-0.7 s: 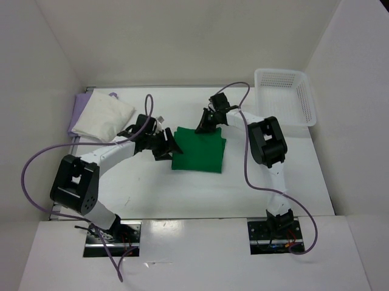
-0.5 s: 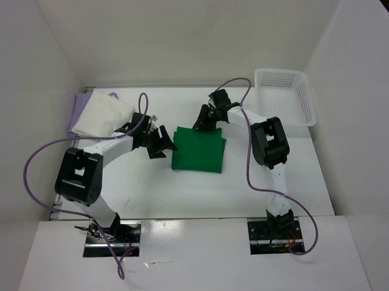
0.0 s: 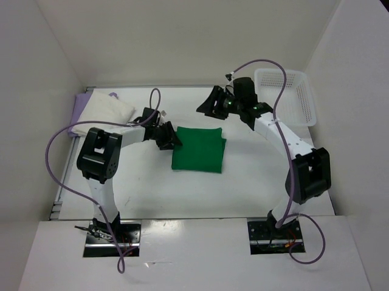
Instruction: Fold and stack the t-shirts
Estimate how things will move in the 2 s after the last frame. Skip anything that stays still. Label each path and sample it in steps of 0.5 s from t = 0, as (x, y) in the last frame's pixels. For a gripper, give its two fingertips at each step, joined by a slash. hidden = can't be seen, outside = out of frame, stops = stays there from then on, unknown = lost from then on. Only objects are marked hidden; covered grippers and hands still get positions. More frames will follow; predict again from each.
folded green t-shirt: (198, 150) (205, 131) (143, 90) (108, 111) (108, 111)
robot's left gripper: (175, 148)/(182, 145) (197, 121)/(197, 121) (114, 91)/(119, 83) (88, 123)/(92, 105) (138, 123)/(148, 113)
robot's right gripper: (198, 110)/(205, 113) (234, 118)/(240, 124) (233, 130)/(239, 136) (232, 141)/(237, 147) (217, 148)/(230, 156)

